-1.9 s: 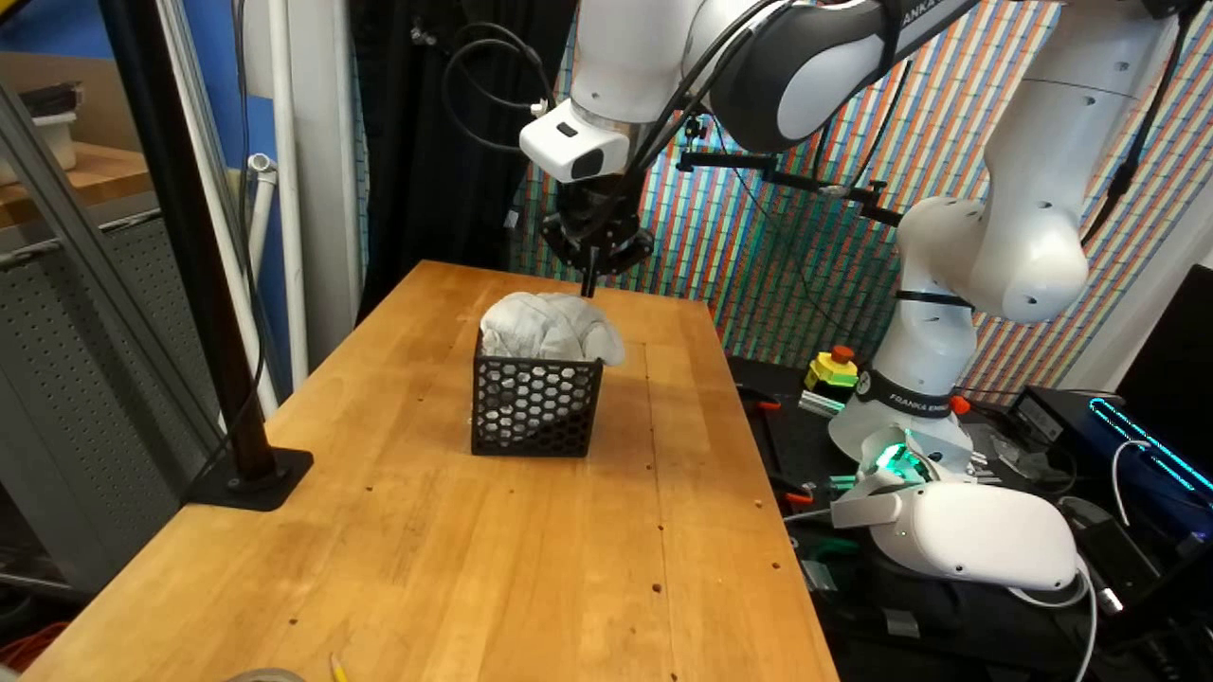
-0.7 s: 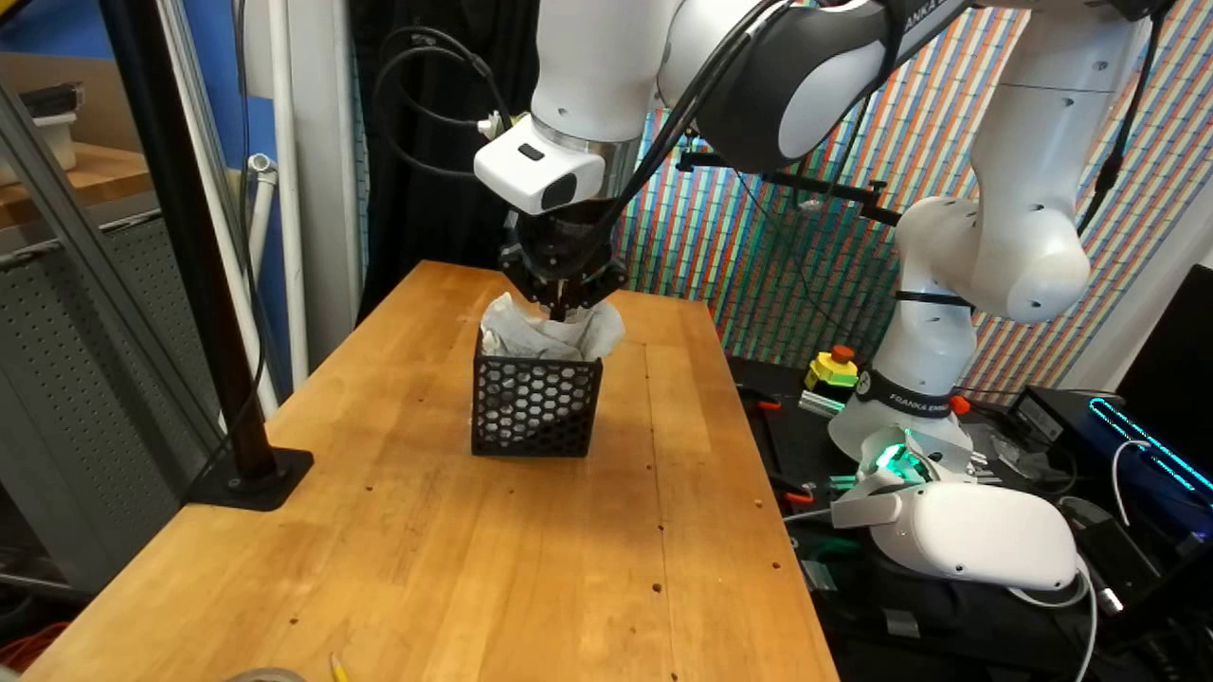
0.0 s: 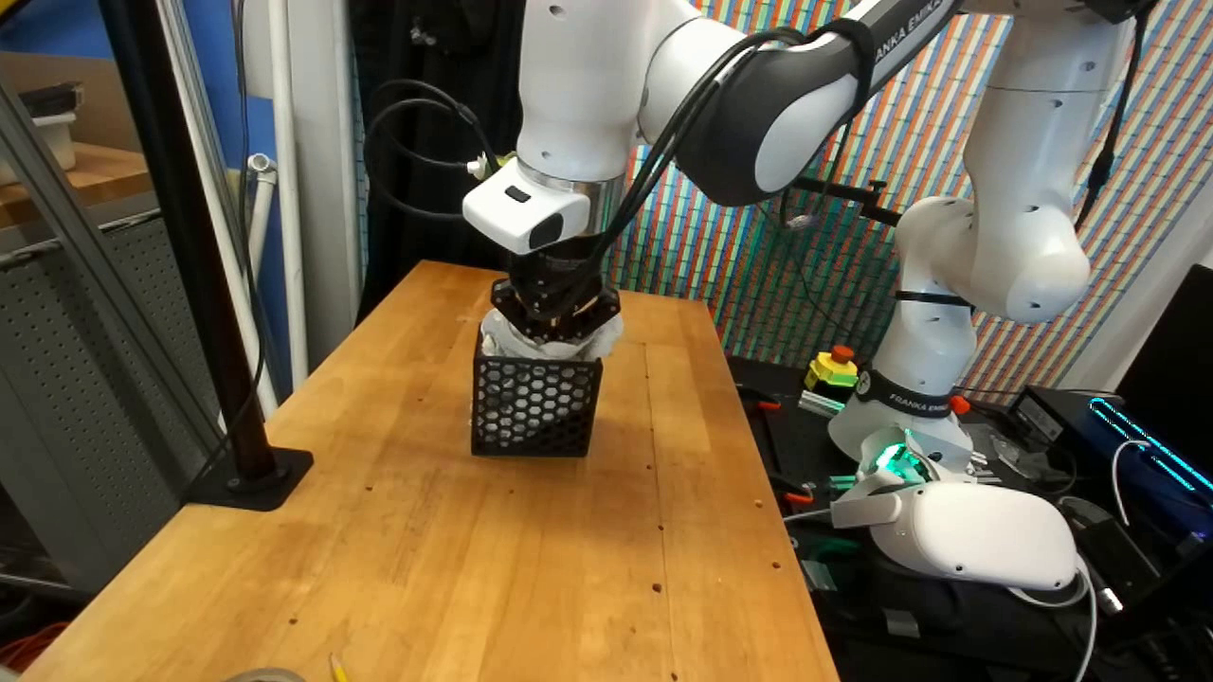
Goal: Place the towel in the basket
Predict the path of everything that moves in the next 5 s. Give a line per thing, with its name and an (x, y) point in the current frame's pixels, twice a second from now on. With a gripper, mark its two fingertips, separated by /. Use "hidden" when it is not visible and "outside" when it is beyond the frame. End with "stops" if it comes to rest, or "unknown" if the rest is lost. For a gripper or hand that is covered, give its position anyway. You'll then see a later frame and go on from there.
white towel: (542, 368) (537, 372) (533, 375) (528, 378) stops
gripper: (545, 356)/(551, 356) (529, 358)/(533, 358) (519, 393)/(523, 393) (516, 396)/(520, 397) (527, 365)/(531, 365) (578, 315)/(583, 316) (614, 331)/(618, 332) (618, 346)/(622, 347) (604, 338)/(608, 339) (583, 328)/(587, 329) (569, 331)/(573, 332)

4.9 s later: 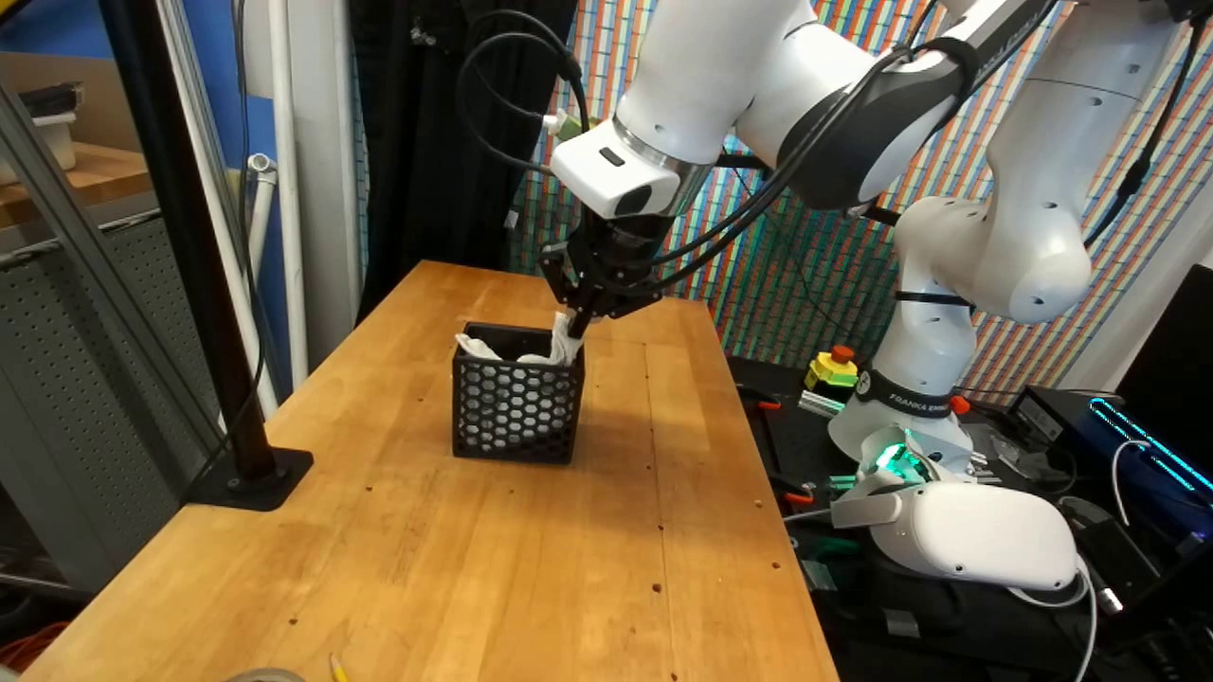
gripper: (570, 330)/(574, 331) (561, 336)/(565, 337) (544, 342)/(548, 343) (529, 350)/(533, 351) (517, 381)/(521, 382) (504, 403)/(509, 404) (501, 398)/(505, 398) (516, 331)/(521, 332) (564, 305)/(568, 306) (580, 330)/(584, 330) (574, 335)/(578, 336)

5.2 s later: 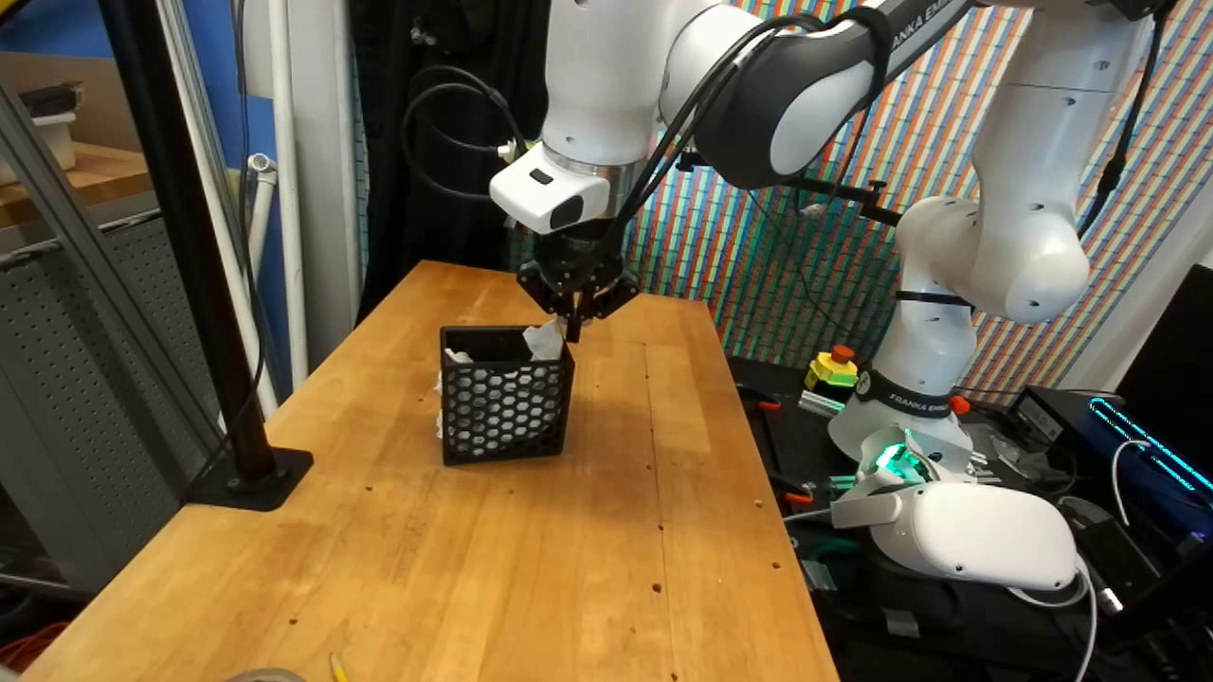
white towel: (504, 392) (500, 394) (498, 394) (498, 397) (498, 400) (495, 402) (487, 402) (481, 402) (475, 403) stops
black mesh basket: (506, 394) (502, 394) (500, 394) (500, 394) (500, 394) (498, 393) (491, 391) (483, 391) (477, 395) stops
gripper: (568, 335)/(572, 336) (551, 327)/(555, 328) (541, 338)/(545, 338) (524, 355)/(529, 355) (519, 376)/(523, 375) (503, 389)/(507, 388) (493, 397)/(497, 397) (490, 395)/(494, 395) (477, 371)/(482, 371) (467, 347)/(472, 347) (439, 314)/(445, 315)

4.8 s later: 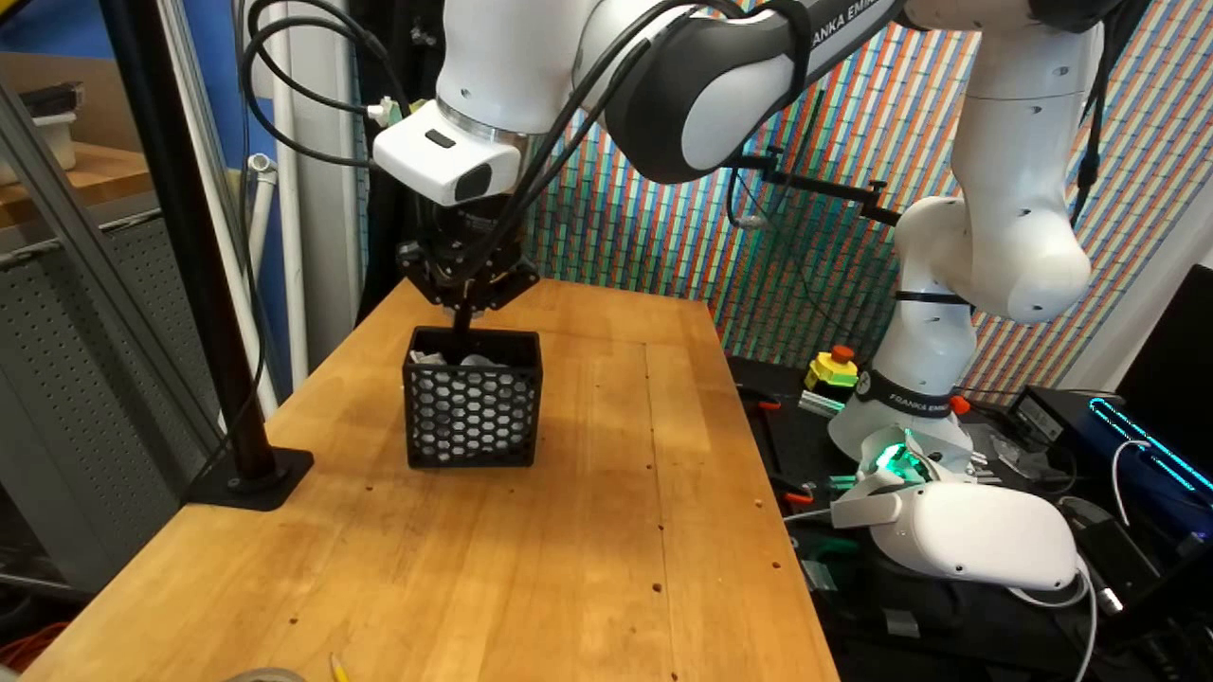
gripper: (454, 328)/(458, 329) (417, 306)/(422, 306) (380, 328)/(385, 328) (367, 341)/(373, 341) (372, 352)/(378, 352) (409, 351)/(415, 351) (446, 351)/(451, 351) (444, 340)/(449, 340) (440, 330)/(445, 330) (431, 354)/(436, 355) (443, 385)/(448, 385)

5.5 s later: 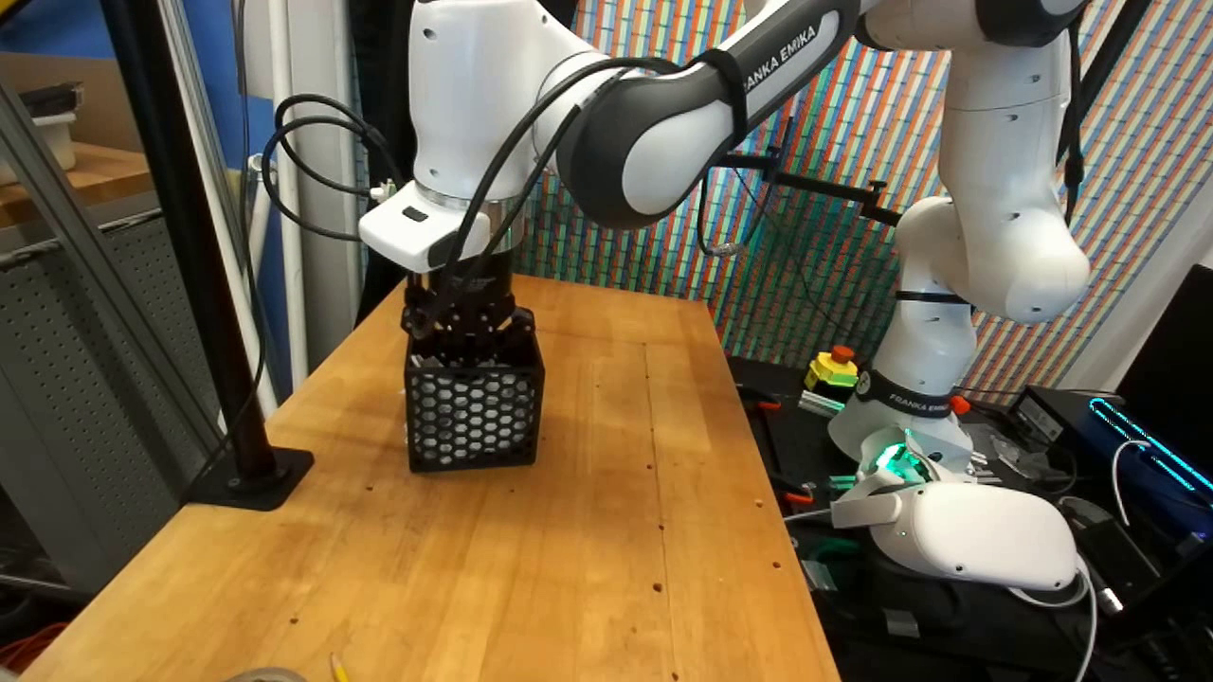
white towel: (472, 407) (476, 409) (474, 413) (467, 402) (460, 391) (457, 383) stops
black mesh basket: (474, 400) (477, 400) (476, 404) (469, 392) (462, 381) stops
gripper: (466, 382)/(471, 382) (481, 398)/(486, 398) (484, 412)/(488, 411) (475, 395)/(479, 396) (470, 386)/(473, 386) (464, 366)/(468, 366) (468, 299)/(473, 301) (459, 272)/(464, 273) (402, 252)/(407, 254) (351, 277)/(356, 278) (350, 287)/(356, 289)

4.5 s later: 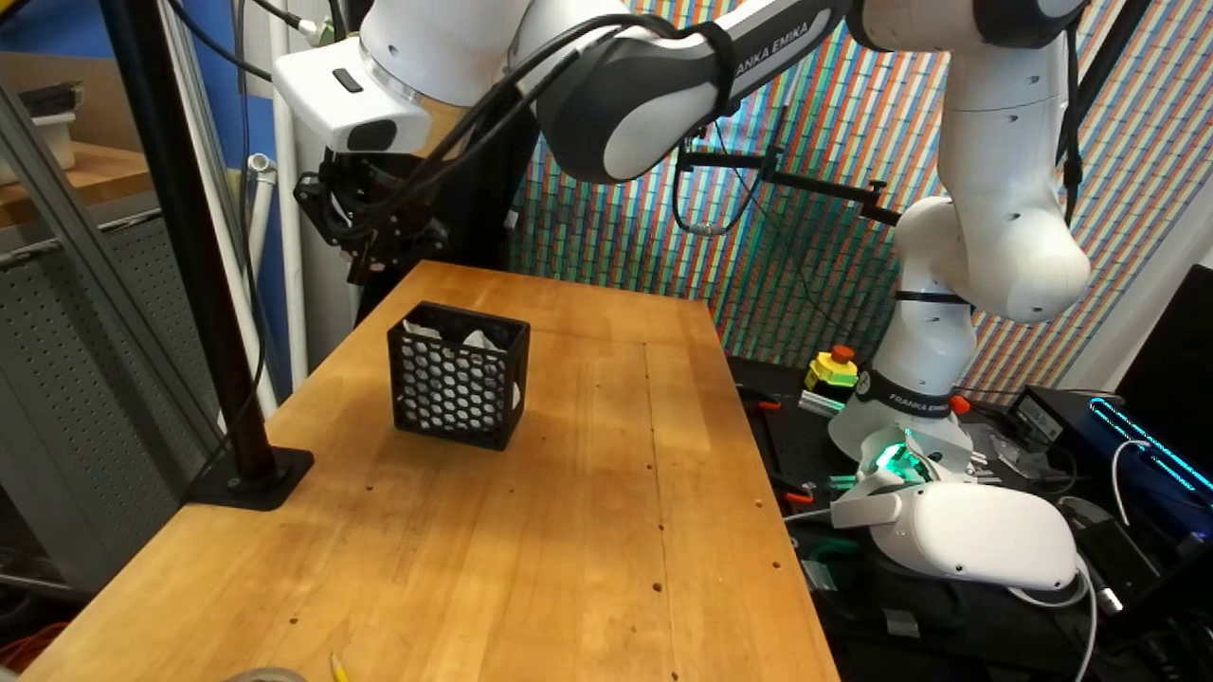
gripper: (352, 275)/(357, 276) (351, 286)/(357, 288) (365, 312)/(370, 313) (398, 321)/(403, 322) (418, 315)/(423, 316) (425, 318)/(430, 320) (420, 305)/(425, 306) (415, 303)/(419, 304) (407, 307)/(412, 309) stops

